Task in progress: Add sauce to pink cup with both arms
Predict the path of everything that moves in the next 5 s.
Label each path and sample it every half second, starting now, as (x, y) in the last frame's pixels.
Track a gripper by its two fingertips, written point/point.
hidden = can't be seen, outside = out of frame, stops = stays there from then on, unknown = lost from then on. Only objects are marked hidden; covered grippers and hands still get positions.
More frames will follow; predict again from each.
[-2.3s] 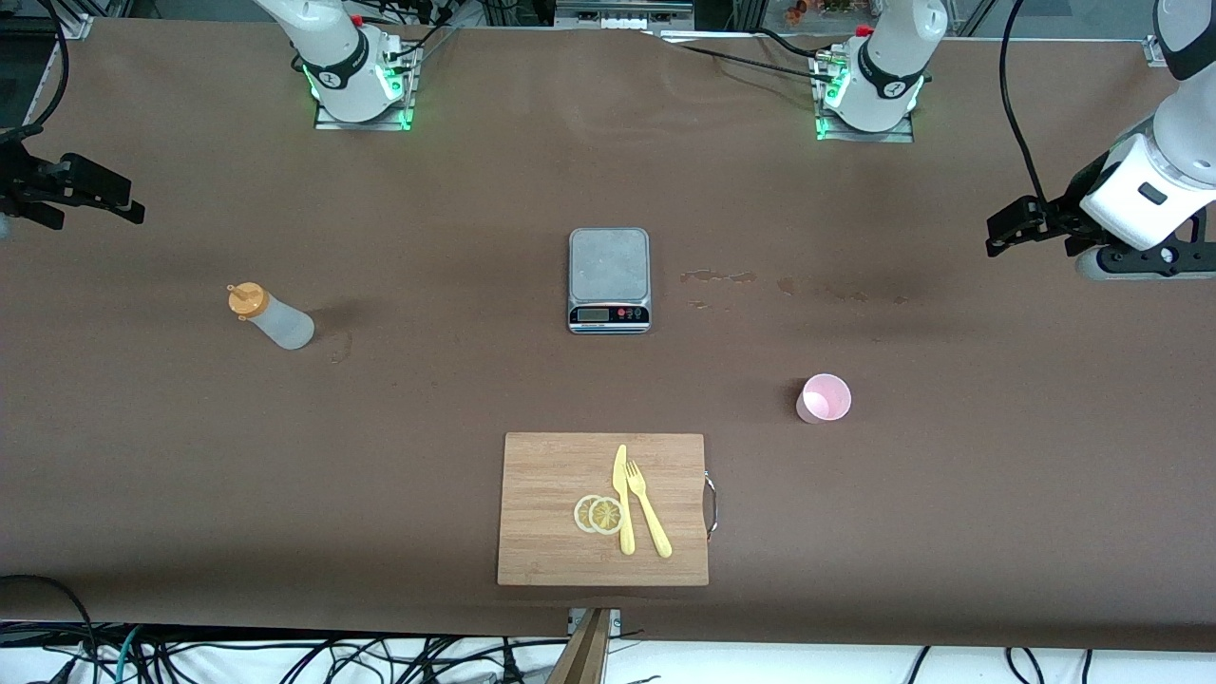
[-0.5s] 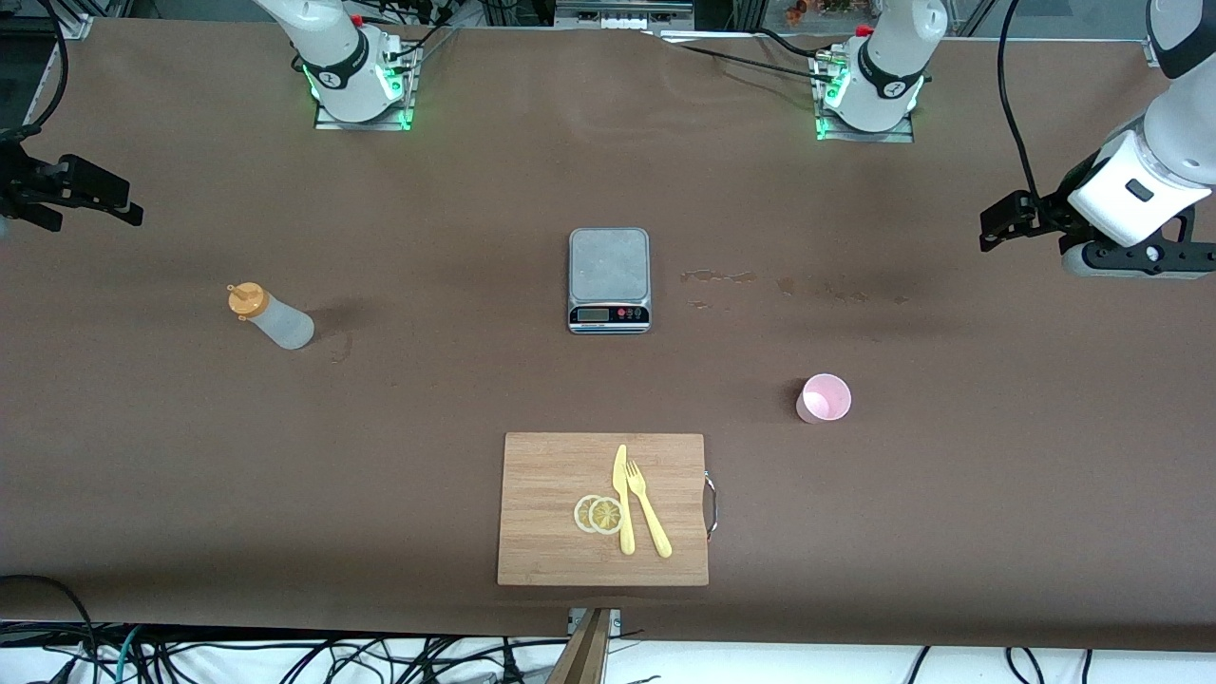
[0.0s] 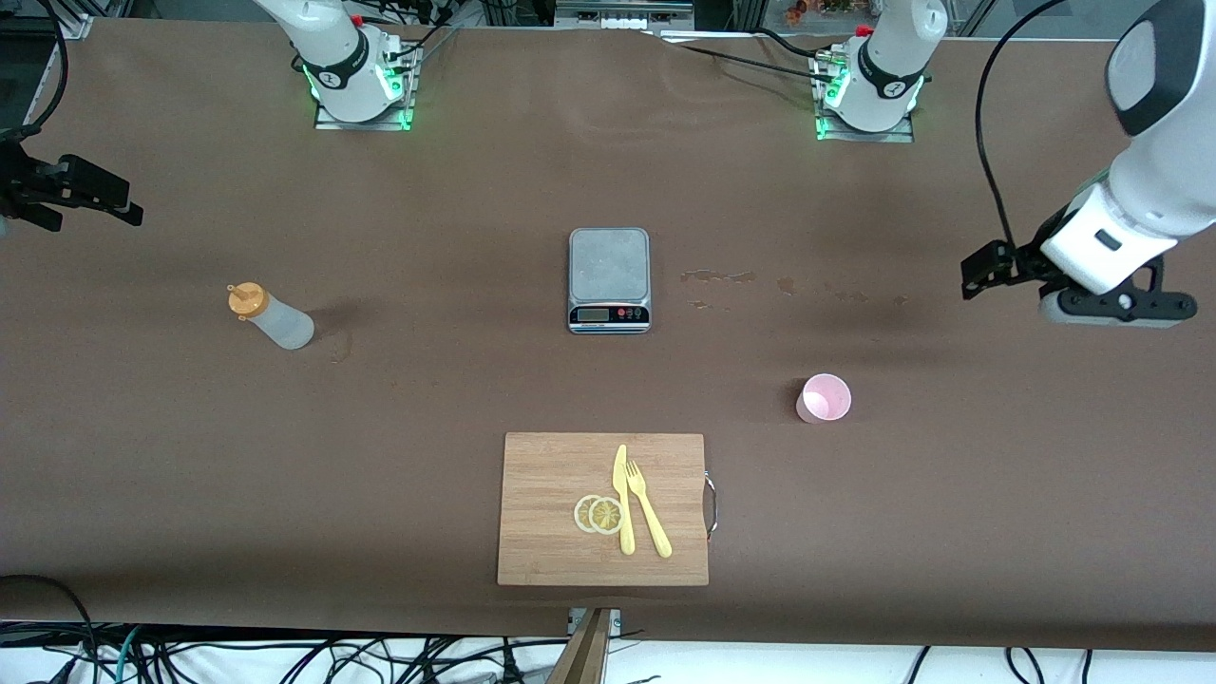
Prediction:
pink cup: (823, 399) (823, 399) (823, 399) (823, 399) (797, 375) (762, 343) (699, 295) (621, 246) stops
robot's left gripper: (968, 292)/(1039, 296) (890, 347)/(953, 354) (841, 389)/(896, 397) (829, 396)/(867, 402) (841, 402)/(843, 402) (820, 388)/(823, 389) (705, 291)/(707, 291) (632, 248)/(634, 248) (628, 254)/(630, 254) stops
robot's right gripper: (61, 223)/(137, 218) (58, 223)/(134, 218) (53, 223)/(129, 219) (52, 223)/(128, 219) (52, 223)/(128, 219) (52, 223)/(128, 219) (52, 223)/(128, 219) (50, 225)/(126, 222) (40, 235)/(118, 232) (38, 237)/(116, 233) (24, 235)/(104, 233)

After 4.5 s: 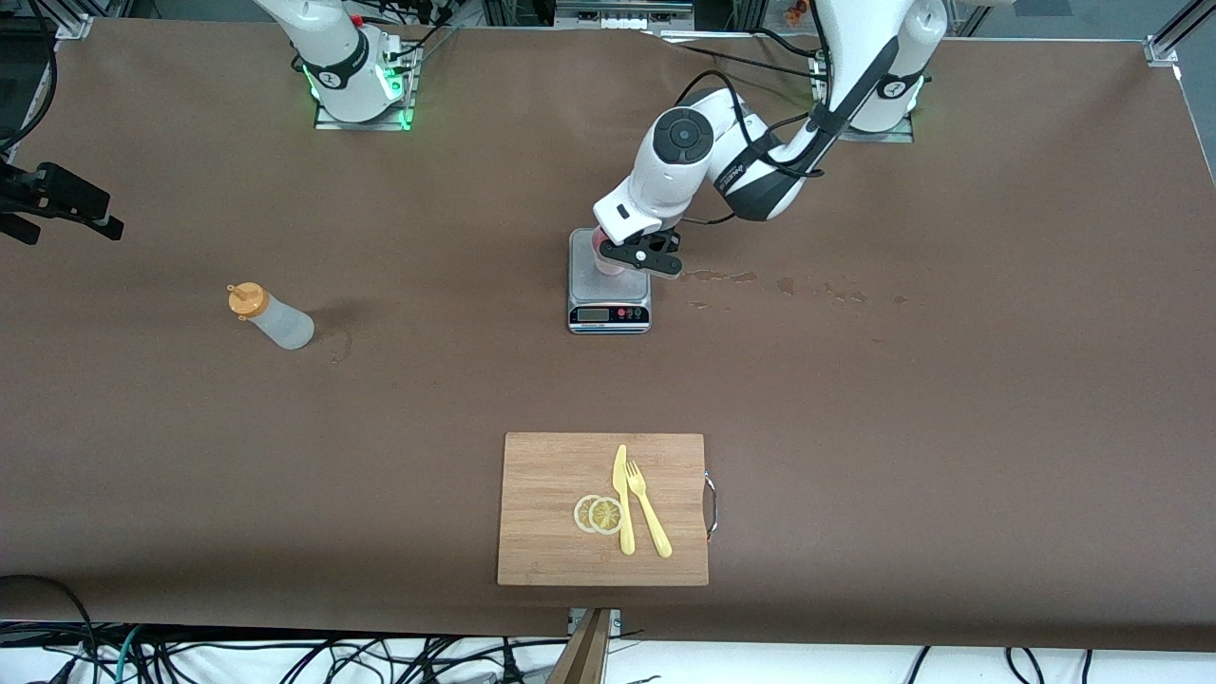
robot's left gripper: (628, 252)/(629, 253) (620, 251)/(638, 256) (633, 234)/(687, 243) (712, 203)/(776, 203) (827, 218)/(899, 211) (959, 231)/(1031, 240) (1036, 241)/(1118, 247) (1018, 245)/(1094, 251) (1016, 245)/(1093, 251) (1029, 248)/(1106, 252) (1024, 258)/(1098, 259)
robot's right gripper: (38, 237)/(116, 233) (24, 235)/(104, 233) (18, 238)/(100, 220) (35, 250)/(97, 201) (84, 285)/(113, 226) (139, 307)/(150, 247) (190, 332)/(196, 277) (223, 338)/(226, 287) (243, 338)/(244, 290) (258, 340)/(259, 291) (274, 341)/(274, 295)

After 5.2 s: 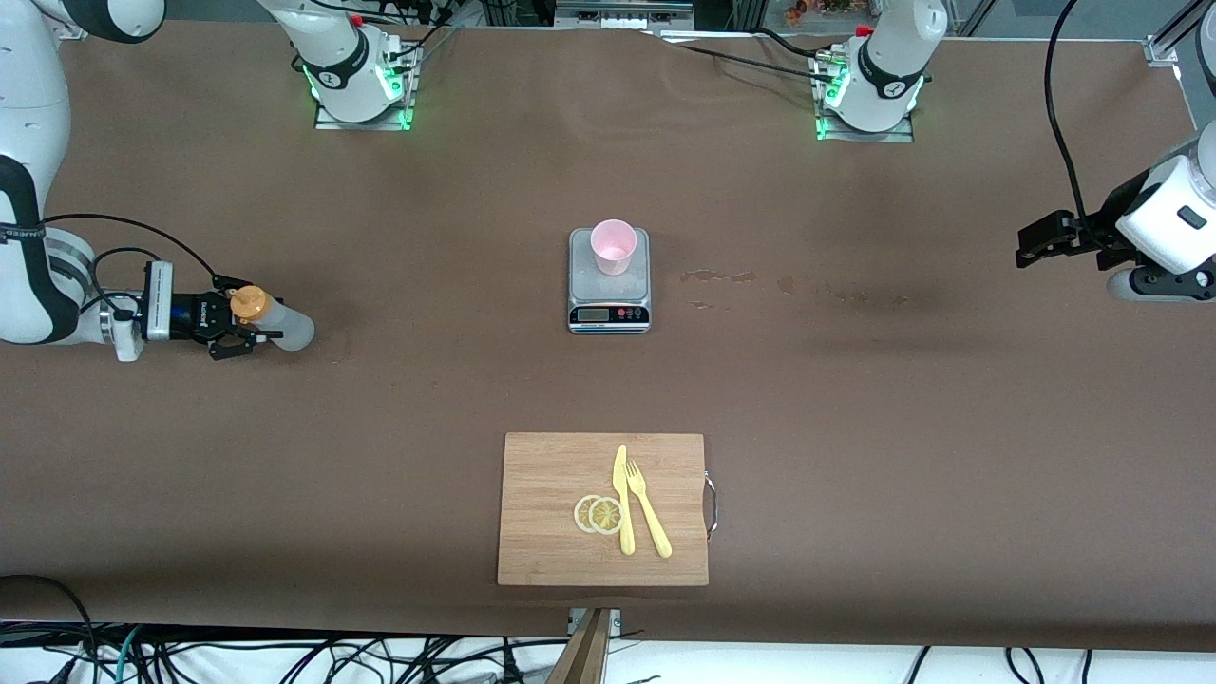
sauce bottle with orange cap: (274, 317) (284, 329) (295, 340) (318, 346) (382, 328) (435, 303) (475, 273) (503, 247) (518, 236) (524, 230) (528, 229)
robot's right gripper: (281, 333)/(281, 302) (285, 330)/(285, 312) (285, 353)/(285, 334) (325, 358)/(326, 338) (393, 341)/(392, 321) (443, 317)/(442, 297) (482, 283)/(482, 263) (503, 263)/(504, 244) (515, 252)/(517, 233) (512, 241)/(515, 222) (515, 239)/(518, 221)

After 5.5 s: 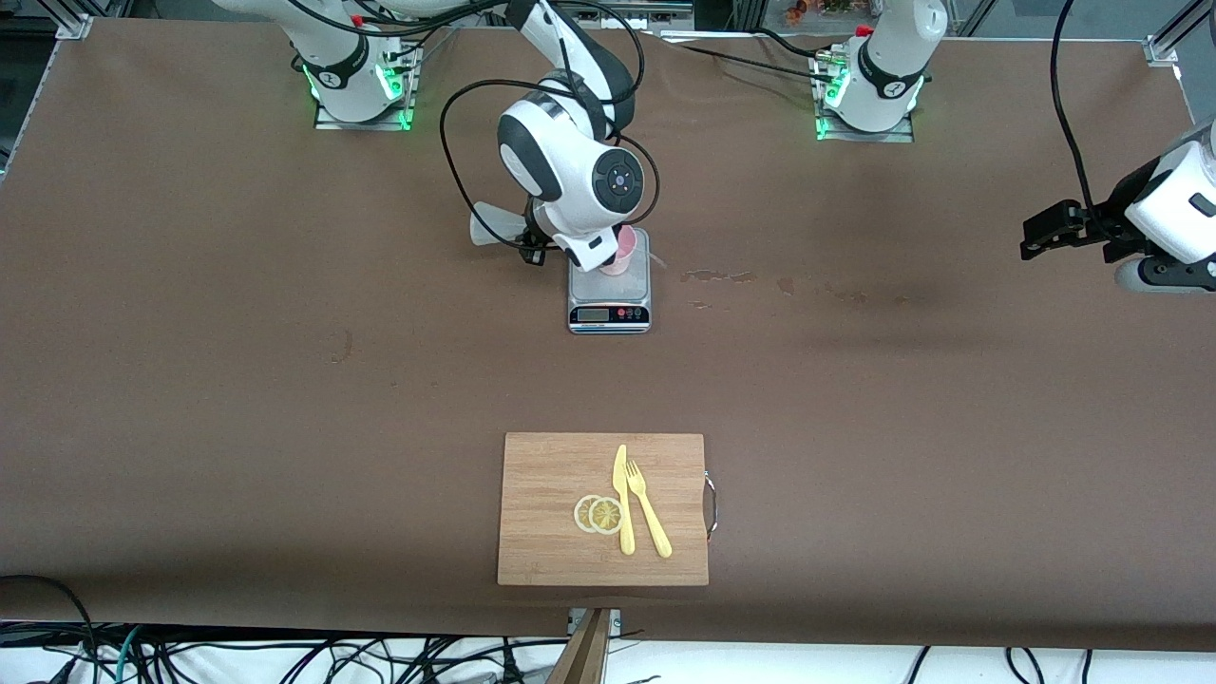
sauce bottle with orange cap: (532, 228) hidden hidden hidden hidden (258, 302) (278, 315) (299, 328) stops
robot's right gripper: (520, 240)/(523, 222) (520, 241)/(523, 224) (499, 259)/(502, 240) (386, 283)/(389, 262) (297, 305)/(296, 283) (265, 312)/(263, 291) (280, 331)/(280, 313) (307, 338)/(306, 319) (311, 338)/(310, 313) (272, 357)/(273, 309) (189, 332)/(188, 280)

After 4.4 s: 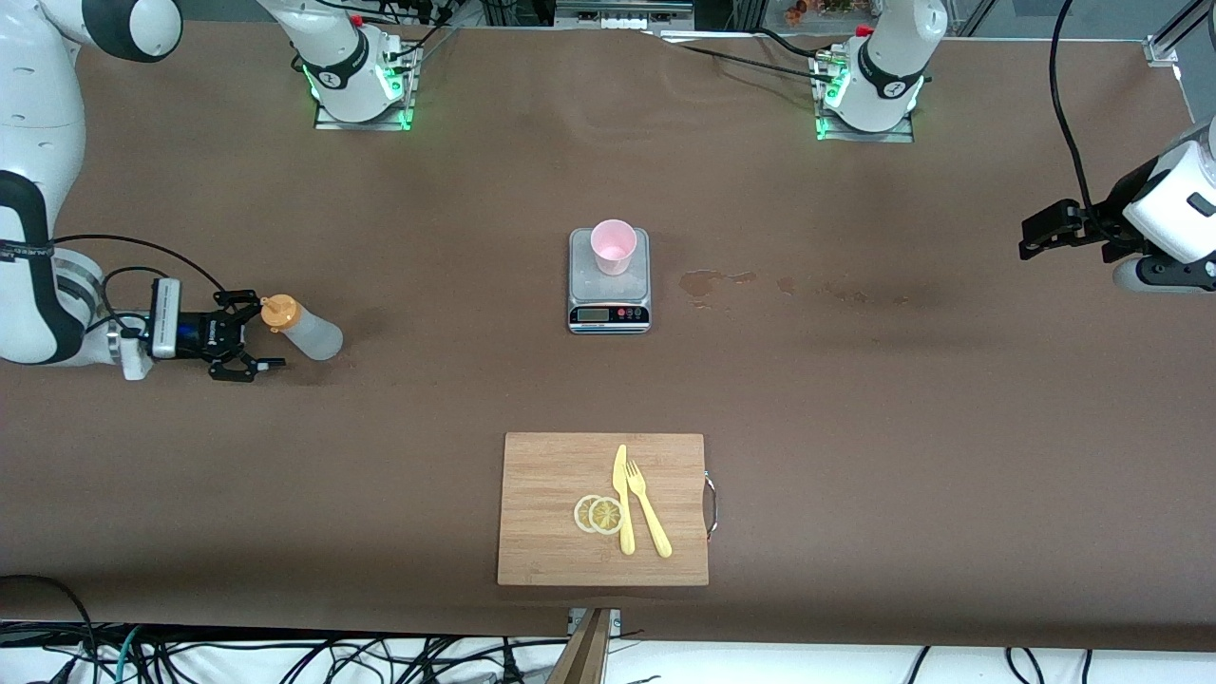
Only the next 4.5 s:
robot's right gripper: (285, 359)/(286, 311) (220, 342)/(219, 293) (126, 307)/(128, 247) (77, 289)/(95, 224) (68, 296)/(107, 236) (75, 296)/(135, 249) (91, 279)/(163, 254) (64, 260)/(146, 249) (66, 259)/(150, 248) (89, 252)/(166, 244)

